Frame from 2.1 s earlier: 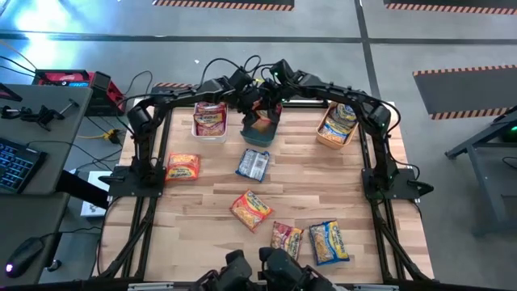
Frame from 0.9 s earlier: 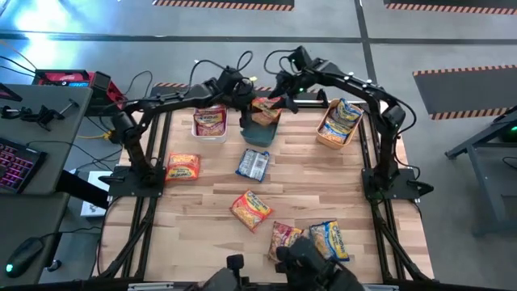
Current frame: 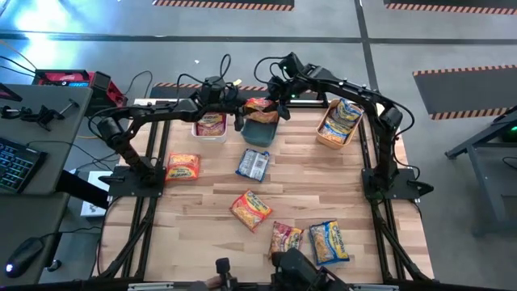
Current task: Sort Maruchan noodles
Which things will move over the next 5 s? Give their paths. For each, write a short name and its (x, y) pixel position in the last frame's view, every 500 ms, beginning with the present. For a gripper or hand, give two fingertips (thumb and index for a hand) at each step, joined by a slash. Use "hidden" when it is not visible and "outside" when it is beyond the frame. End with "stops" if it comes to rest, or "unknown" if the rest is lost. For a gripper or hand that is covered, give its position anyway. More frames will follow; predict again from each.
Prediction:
teal plastic bin: (261, 125) (261, 125) (262, 126) (265, 126) (272, 123) stops
orange noodle packet: (260, 109) (262, 109) (262, 111) (263, 113) (268, 111) stops
orange noodle packet: (264, 112) (264, 112) (265, 112) (266, 110) (270, 107) stops
hand on the left: (220, 283)/(222, 276) (209, 280)/(211, 273) outside outside outside outside outside outside outside outside outside
hand on the right: outside outside (306, 280)/(305, 271) (301, 275)/(298, 264) (307, 269)/(303, 258) (301, 268)/(297, 257) (291, 263)/(296, 252) (290, 262)/(296, 250) (316, 272)/(317, 261) outside outside
robot's left gripper: (257, 104)/(257, 107) (249, 102)/(251, 108) (239, 104)/(241, 107) (246, 119)/(246, 120) (246, 118)/(246, 119) (247, 120)/(247, 120) (247, 120)/(247, 120) (247, 120)/(247, 121) (247, 120)/(247, 121) (247, 121)/(248, 122) (260, 132)/(260, 133)
robot's right gripper: (265, 111)/(264, 107) (268, 112)/(269, 107) (268, 114)/(268, 110) (270, 116)/(270, 112) (274, 113)/(274, 108) (273, 114)/(272, 109) (272, 115)/(272, 104) (269, 107)/(269, 96) (283, 89)/(283, 86) (288, 101)/(288, 101) (288, 124)/(289, 124)

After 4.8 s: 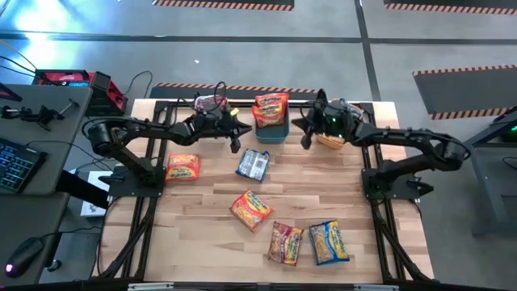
orange plastic bin: (338, 125) (338, 125) (338, 125) (338, 124) (342, 126) (338, 125) (326, 127) stops
blue and yellow noodle packet: (337, 127) (337, 127) (338, 127) (336, 125) (340, 128) (336, 127) (326, 130) stops
blue and yellow noodle packet: (346, 114) (346, 114) (346, 115) (344, 114) (349, 117) (345, 116) (328, 118) (324, 118) stops
robot's left gripper: (252, 128)/(253, 129) (266, 136)/(266, 137) (265, 133)/(265, 134) (260, 123)/(261, 124) (261, 123)/(261, 124) stops
robot's right gripper: (291, 121)/(291, 121) (293, 134)/(293, 134) (325, 119)/(327, 116) (322, 122)/(331, 117) (327, 121)/(335, 116) (328, 118)/(329, 117) (309, 120)/(309, 120) (311, 115)/(311, 115) (323, 128)/(327, 124) (313, 129)/(320, 121) (311, 128)/(314, 124)

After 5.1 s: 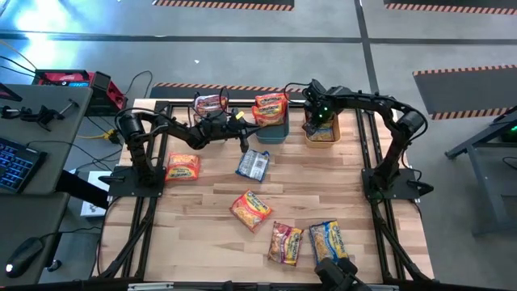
robot's right gripper: (311, 127)/(314, 125) (312, 119)/(312, 119) (314, 127)/(319, 123) (315, 127)/(317, 126) (314, 125)/(314, 125) (319, 128)/(321, 126) (317, 128)/(319, 126) (314, 125)/(314, 125) (324, 124)/(327, 122) (323, 124)/(329, 122) (322, 122)/(323, 122)

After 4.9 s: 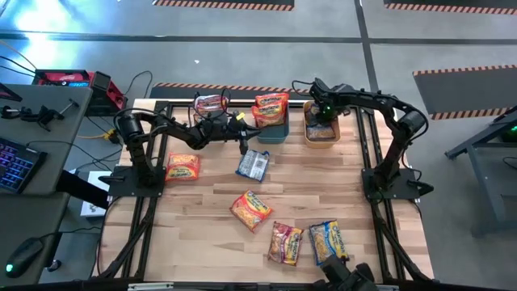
orange plastic bin: (322, 125) (310, 126) stops
blue and yellow noodle packet: (320, 129) (309, 129) stops
blue and yellow noodle packet: (321, 116) (308, 116) (308, 116) (307, 116) (307, 116) (307, 116) hidden hidden hidden hidden hidden
robot's right gripper: (322, 123)/(324, 123) (315, 124)/(315, 124) (308, 127)/(310, 125) (302, 129)/(307, 125) (302, 126)/(302, 126) (299, 122)/(299, 122) (294, 127)/(297, 121) (295, 126)/(295, 126) (295, 121)/(295, 121) (295, 127)/(298, 121) (296, 127)/(297, 126)

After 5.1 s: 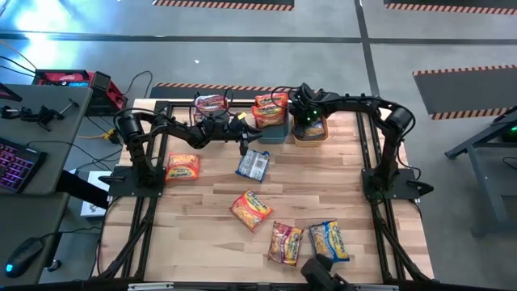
blue and yellow noodle packet: (309, 125) (305, 121) (298, 116) (294, 115) (293, 115) (292, 115) (293, 115) (291, 115) (289, 114) (290, 113) (302, 112)
hand on the left: outside outside outside outside (259, 289)/(261, 284) outside outside outside outside outside (238, 289)/(240, 282)
robot's left gripper: (262, 132)/(263, 135) (262, 133)/(262, 134) (268, 118)/(270, 121) (281, 111)/(286, 120) (286, 108)/(291, 117) (287, 114)/(290, 119) (288, 118)/(288, 120) (289, 116)/(289, 119) (288, 113)/(288, 115) (282, 109)/(282, 116) (274, 109)/(275, 116)
robot's right gripper: (296, 127)/(296, 126) (295, 117)/(295, 117) (295, 109)/(295, 109) (291, 107)/(291, 107) (287, 107)/(287, 107) (282, 107)/(282, 107) (297, 117)/(299, 108) (296, 122)/(297, 111) (293, 123)/(293, 116) (295, 116)/(295, 114) (312, 117)/(312, 115)

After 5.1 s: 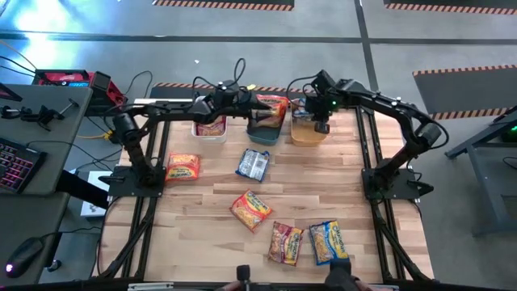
hand on the right: (355, 288)/(355, 280) (352, 285)/(352, 278) (348, 280)/(352, 272) (349, 283)/(351, 275) (350, 284)/(351, 276) (346, 284)/(348, 275) (341, 283)/(345, 274) (341, 280)/(348, 271) outside outside outside
robot's right gripper: (312, 119)/(312, 117) (310, 120)/(310, 118) (309, 120)/(310, 112) (309, 119)/(311, 110) (310, 116)/(311, 115) (307, 112)/(307, 111) (305, 111)/(305, 110) (308, 112)/(308, 105) (304, 117)/(304, 111) (302, 129)/(302, 129) (304, 130)/(304, 130)

